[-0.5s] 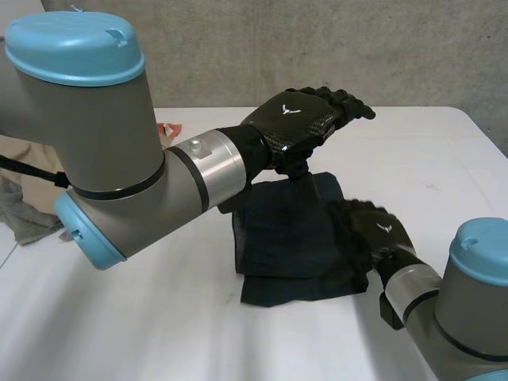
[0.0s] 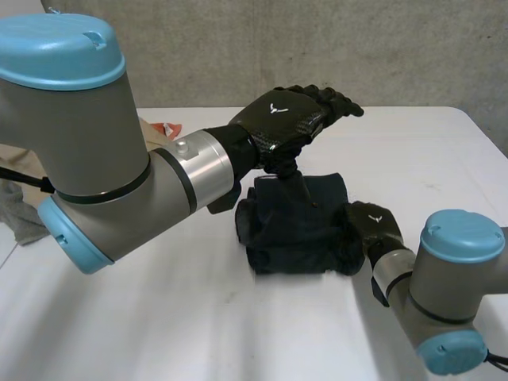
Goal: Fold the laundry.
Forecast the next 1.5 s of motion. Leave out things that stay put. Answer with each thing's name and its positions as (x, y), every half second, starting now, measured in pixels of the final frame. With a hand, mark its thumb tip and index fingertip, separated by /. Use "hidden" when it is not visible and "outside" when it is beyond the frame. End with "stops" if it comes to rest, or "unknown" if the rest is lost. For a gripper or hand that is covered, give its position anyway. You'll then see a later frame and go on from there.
folded black garment: (298, 226) (383, 194) (401, 190) (410, 185)
left black robot hand: (309, 206)/(361, 113) (307, 183)/(368, 84) (302, 202)/(356, 114) (297, 201)/(352, 113)
right black robot hand: (340, 246)/(334, 217) (437, 162)/(437, 150) (449, 174)/(440, 128) (450, 162)/(443, 139)

